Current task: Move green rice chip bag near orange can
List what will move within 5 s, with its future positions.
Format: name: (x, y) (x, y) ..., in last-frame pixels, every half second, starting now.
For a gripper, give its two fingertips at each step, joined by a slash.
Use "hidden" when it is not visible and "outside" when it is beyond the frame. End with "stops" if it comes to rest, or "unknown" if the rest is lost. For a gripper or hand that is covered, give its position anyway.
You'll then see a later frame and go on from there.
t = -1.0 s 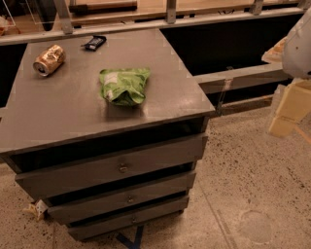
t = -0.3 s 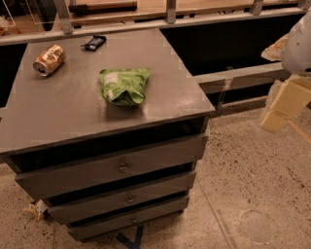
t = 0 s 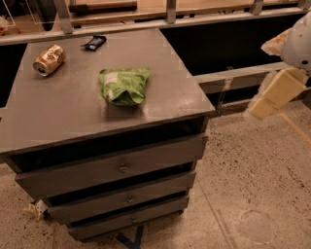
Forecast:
robot gripper with cream fingers: (247, 118)/(262, 48) (226, 99)/(250, 37) (200, 86)/(227, 27) (196, 89)/(222, 30) (185, 99)/(206, 42) (170, 108)/(189, 51) (148, 114)/(171, 56) (134, 114)/(161, 59) (121, 114)/(152, 62) (117, 112)/(144, 68) (117, 105)/(136, 73)

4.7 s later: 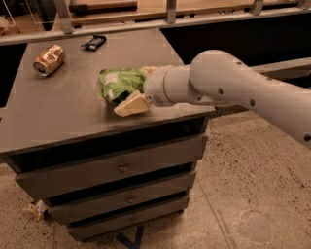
green rice chip bag: (124, 86) (123, 85) (122, 84) (117, 75) (111, 64) (104, 55) (97, 53) (91, 53) (85, 54) (84, 56) (83, 63)
robot gripper with cream fingers: (116, 111)/(142, 70) (117, 102)/(133, 75) (119, 92)/(125, 81) (115, 77)/(124, 65) (111, 62)/(120, 52) (103, 54)/(112, 43) (96, 51)/(105, 40) (89, 52)/(97, 41) (82, 52)/(90, 42) (80, 55)/(92, 40) (76, 64)/(98, 35)

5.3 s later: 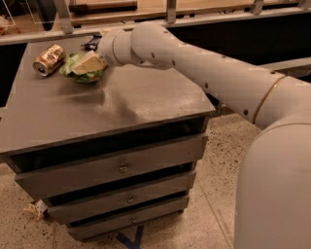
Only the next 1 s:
robot gripper with cream fingers: (73, 70)/(102, 31) (78, 71)/(110, 29) (84, 72)/(118, 26)

